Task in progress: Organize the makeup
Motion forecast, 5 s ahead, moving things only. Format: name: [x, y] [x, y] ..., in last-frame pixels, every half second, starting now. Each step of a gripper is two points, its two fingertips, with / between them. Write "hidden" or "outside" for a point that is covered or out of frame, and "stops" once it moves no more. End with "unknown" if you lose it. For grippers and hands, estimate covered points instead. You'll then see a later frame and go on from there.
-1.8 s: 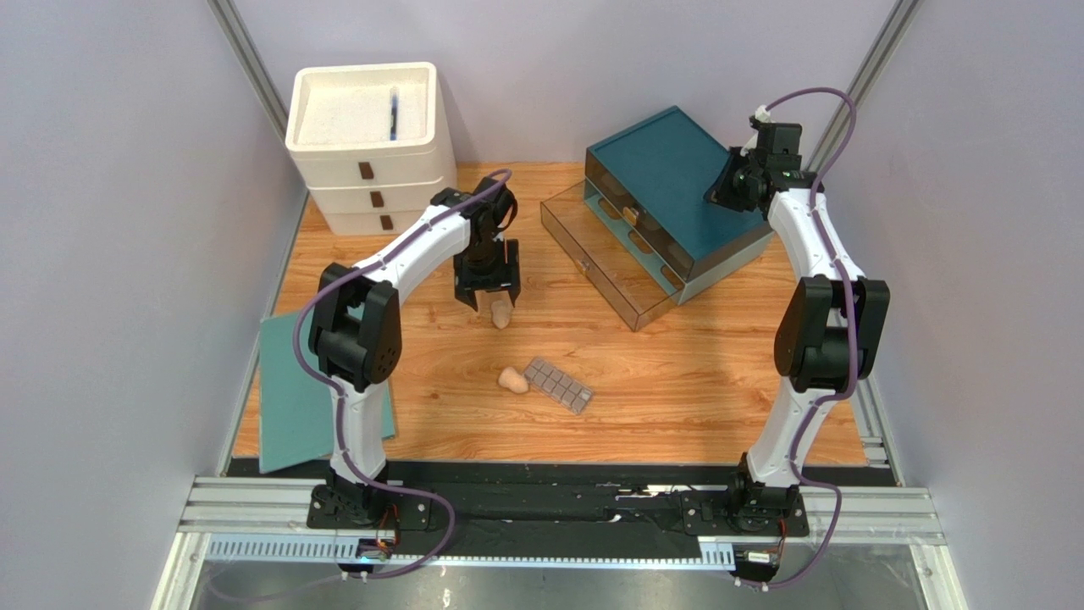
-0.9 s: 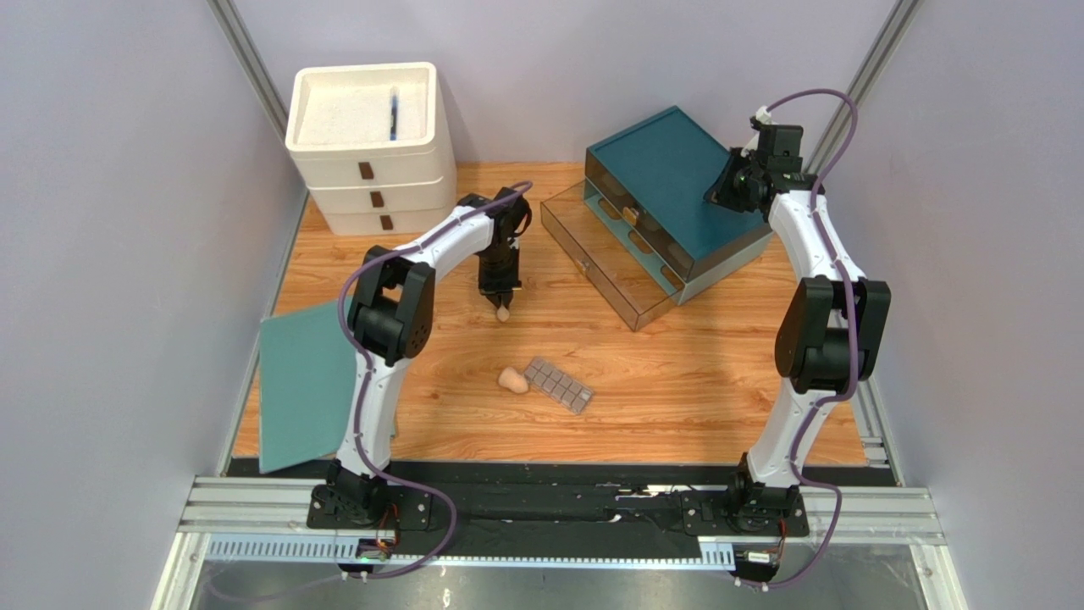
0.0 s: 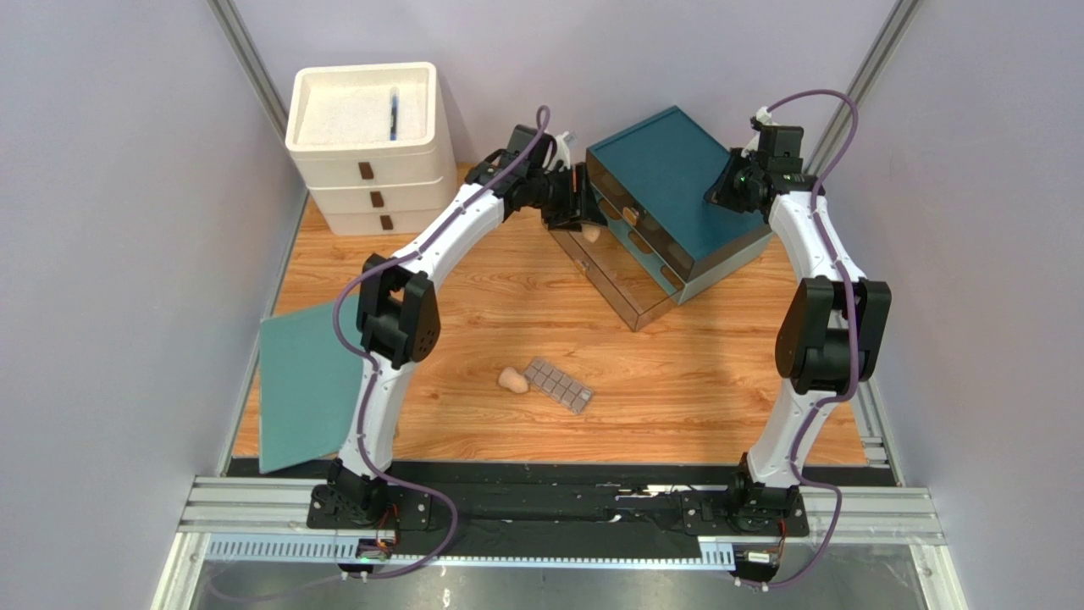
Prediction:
beige makeup sponge: [589, 229] [598, 232] [632, 246] [647, 264] [647, 264] [647, 264] [647, 264] [647, 264] [647, 264] [651, 265] [669, 285]
beige makeup sponge: [513, 381] [513, 381] [513, 381] [513, 381] [513, 381] [513, 381] [517, 365] hidden [622, 259] [638, 269] [664, 290]
robot's left gripper: [589, 229]/[607, 224] [595, 232]/[619, 224] [596, 230]/[625, 220] [528, 295]/[563, 295] [502, 355]/[538, 371] [499, 373]/[533, 389] [514, 386]/[514, 386] [563, 312]/[563, 312] [622, 264]/[623, 264] [611, 260]/[648, 260] [589, 271]/[626, 277]

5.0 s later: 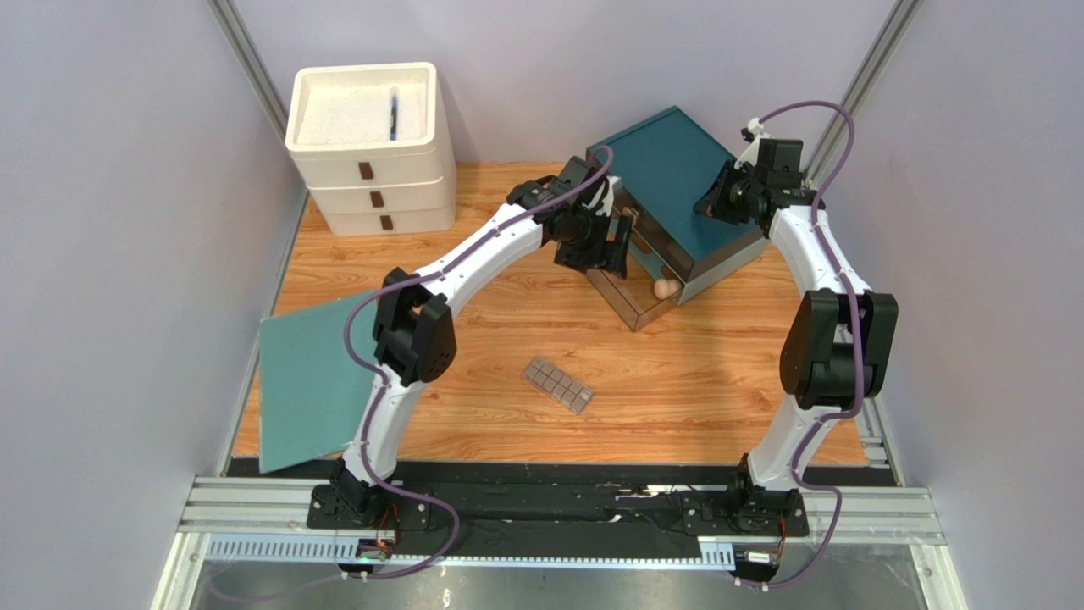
eyeshadow palette: [559, 385] [559, 385] [559, 385] [559, 385] [560, 384] [563, 382] [576, 341] [608, 280] [630, 241] [613, 244] [609, 233]
robot's left gripper: [589, 271]/[626, 277] [547, 322]/[568, 352] [579, 349]/[576, 389] [572, 375]/[562, 409] [577, 380]/[573, 398] [580, 379]/[578, 397] [587, 334]/[590, 353] [615, 271]/[624, 287] [630, 218]/[643, 224] [607, 217]/[624, 214] [594, 215]/[610, 207]

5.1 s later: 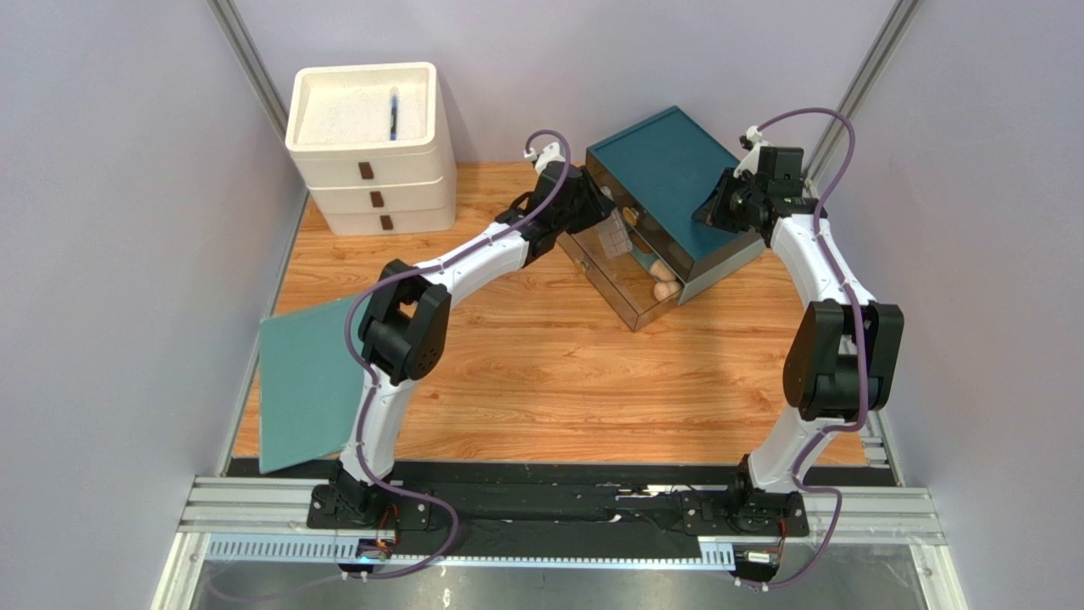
eyeshadow palette: [610, 229] [603, 249] [610, 261] [610, 261] [613, 259] [633, 246] [633, 246] [633, 246] [633, 246] hidden hidden
clear drawer of the teal organizer: [611, 254] [611, 254] [611, 254] [611, 254] [615, 252] [639, 239] [639, 239] [639, 239] [639, 239] [650, 232] [654, 229]
robot's left gripper: [594, 213]/[611, 205] [589, 235]/[606, 225] [588, 234]/[613, 216] [567, 229]/[567, 229] [572, 277]/[572, 277] [652, 244]/[652, 244] [635, 250]/[635, 250] [602, 257]/[602, 257] [626, 256]/[626, 256] [649, 264]/[649, 264] [653, 263]/[653, 263]

